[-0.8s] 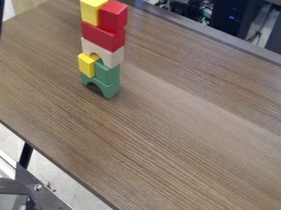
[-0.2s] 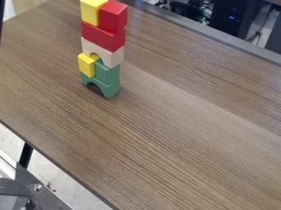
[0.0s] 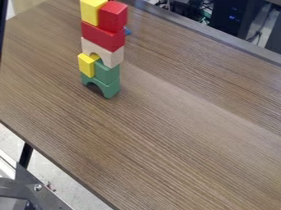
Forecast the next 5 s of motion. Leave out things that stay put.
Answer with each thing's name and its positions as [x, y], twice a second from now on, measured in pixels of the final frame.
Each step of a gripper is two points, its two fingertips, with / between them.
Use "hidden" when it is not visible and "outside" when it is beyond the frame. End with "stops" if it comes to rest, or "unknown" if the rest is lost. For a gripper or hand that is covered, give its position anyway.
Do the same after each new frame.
blue triangular block: [124, 31] [125, 31] [125, 31] [125, 31] [125, 31] [125, 31] [125, 31] [125, 31] hidden hidden [142, 5]
black robot gripper: [118, 24]/[99, 15] [125, 21]/[105, 12] [132, 19]/[112, 9] [139, 10]/[118, 2] [144, 13]/[122, 2] [140, 19]/[119, 9] [136, 26]/[115, 15] [132, 32]/[112, 22] [130, 36]/[115, 28] [128, 38]/[119, 32] [141, 19]/[131, 13]

